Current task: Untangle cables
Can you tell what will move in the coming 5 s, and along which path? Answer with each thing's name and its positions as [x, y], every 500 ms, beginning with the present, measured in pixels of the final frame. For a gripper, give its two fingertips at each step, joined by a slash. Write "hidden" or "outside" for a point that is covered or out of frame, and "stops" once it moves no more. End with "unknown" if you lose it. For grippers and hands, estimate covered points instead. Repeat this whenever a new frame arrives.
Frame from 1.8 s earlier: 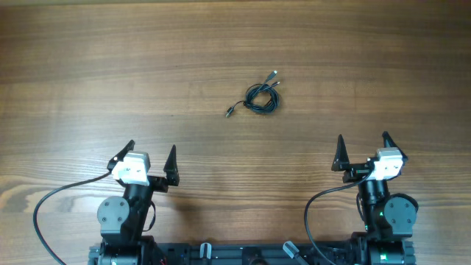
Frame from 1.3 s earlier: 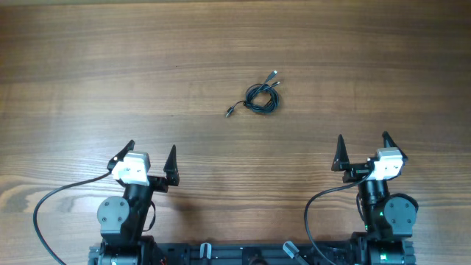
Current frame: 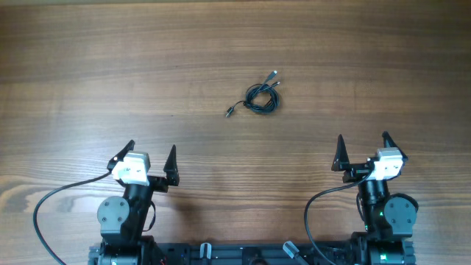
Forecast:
robot's left gripper: [134, 142]/[173, 146] [137, 144]/[173, 146] [137, 145]/[173, 145] [133, 145]/[170, 145] [143, 145]/[178, 148] [143, 131]/[172, 130] [176, 116]/[198, 107] [209, 123]/[235, 118] [227, 113]/[251, 109] [243, 88]/[262, 81] [250, 106]/[263, 98]

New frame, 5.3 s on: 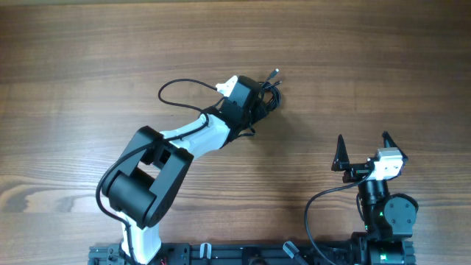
coiled black cable bundle: [263, 96] [266, 95] [266, 95] [262, 101] [248, 120] [232, 138] [228, 137] [229, 133] [230, 130] [232, 129] [240, 140]
robot's left gripper: [253, 111]/[264, 104] [253, 110]/[254, 109] [250, 103]/[266, 92] [252, 103]/[266, 98] [245, 111]/[245, 111] [217, 122]/[239, 127] [197, 143]/[214, 135] [212, 141]/[212, 141] [210, 120]/[211, 120] [218, 124]/[218, 124] [225, 134]/[225, 134]

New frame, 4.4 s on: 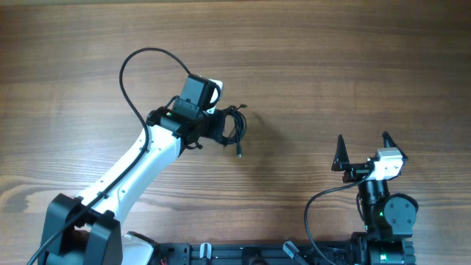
coiled black cable bundle: [230, 127] [240, 140] [240, 139] [241, 137] [244, 143] [244, 139] [244, 137] [244, 137] [244, 134] [244, 131] [249, 139]
robot's left gripper: [215, 120]/[215, 120] [225, 134]/[225, 134] [226, 132]/[226, 132] [228, 129]/[228, 129] [235, 134]/[235, 134] [228, 119]/[246, 147] [216, 116]/[248, 120] [217, 138]/[241, 129] [227, 132]/[228, 132] [225, 123]/[225, 123] [236, 127]/[236, 128]
robot's right gripper: [341, 136]/[383, 133] [341, 135]/[383, 133] [351, 129]/[353, 138] [304, 106]/[315, 122] [293, 119]/[302, 126] [294, 119]/[306, 129] [296, 117]/[310, 129] [300, 122]/[316, 138] [300, 125]/[316, 142] [299, 129]/[316, 144] [288, 144]/[298, 139]

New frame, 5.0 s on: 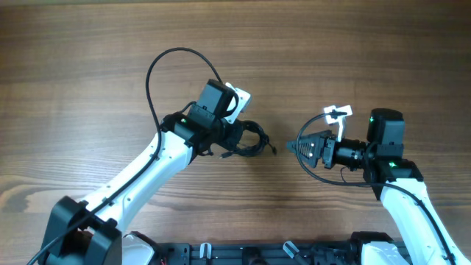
coiled black cable bundle: [249, 139] [256, 136] [253, 134] [245, 130] [242, 126] [254, 122] [274, 122] stops
robot's left gripper: [236, 127]/[236, 128] [243, 124]/[243, 124] [239, 117]/[240, 117] [230, 118]/[230, 118] [227, 117]/[228, 117] [239, 116]/[239, 116] [268, 120]/[268, 120] [261, 115]/[261, 115] [254, 110]/[254, 110] [258, 113]/[258, 113] [258, 113]/[258, 113]
robot's right gripper: [288, 144]/[298, 139] [285, 144]/[295, 140] [270, 148]/[277, 138] [270, 146]/[272, 142] [270, 138]/[271, 137] [274, 125]/[275, 125] [276, 119]/[277, 119] [275, 115]/[291, 117] [276, 128]/[292, 127] [281, 127]/[282, 127] [276, 124]/[277, 124]

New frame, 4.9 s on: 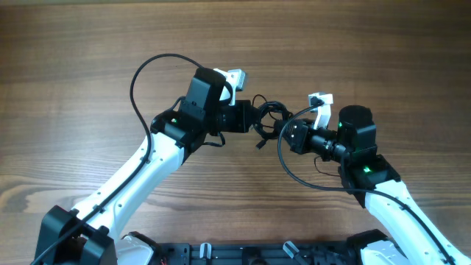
coiled black cable bundle: [271, 121] [270, 121] [271, 120] [259, 117] [261, 119] [275, 120] [284, 119] [291, 128] [299, 138] [309, 146] [314, 147]
robot's left gripper: [258, 113]/[258, 113] [258, 113]/[258, 113] [265, 115]/[266, 115] [259, 107]/[259, 107] [269, 115]/[269, 115] [282, 116]/[282, 116] [225, 72]/[233, 70] [255, 103]/[267, 104] [263, 122]/[278, 122] [253, 114]/[268, 113] [249, 114]/[268, 114]
robot's right gripper: [276, 124]/[277, 124] [276, 121]/[276, 121] [275, 119]/[275, 119] [272, 124]/[292, 131] [283, 113]/[287, 124] [279, 110]/[279, 120] [284, 105]/[284, 105] [297, 133]/[299, 133] [300, 142]/[325, 161] [317, 123]/[334, 130] [316, 144]/[338, 150]

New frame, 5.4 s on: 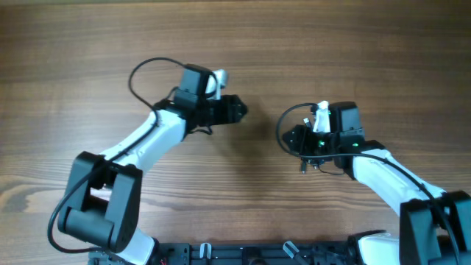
coiled black cable bundle: [315, 146] [315, 146] [282, 134] [257, 128] [256, 127] [253, 126] [254, 127] [246, 124] [244, 116] [257, 113] [263, 113]
robot's left gripper: [234, 113]/[252, 112] [218, 113]/[238, 108] [201, 109]/[222, 102] [234, 137]/[256, 124] [239, 130]/[239, 130] [236, 123]/[236, 123] [239, 120]/[239, 120] [238, 122]/[238, 122] [224, 98]/[224, 98] [242, 105]/[242, 105] [251, 100]/[252, 100]
robot's right gripper: [286, 138]/[302, 142] [289, 133]/[318, 143] [244, 117]/[265, 124] [295, 103]/[314, 123] [281, 112]/[297, 131] [281, 112]/[298, 131] [280, 126]/[290, 128] [267, 128]/[267, 128] [290, 119]/[300, 127] [288, 115]/[305, 130] [284, 109]/[300, 123]

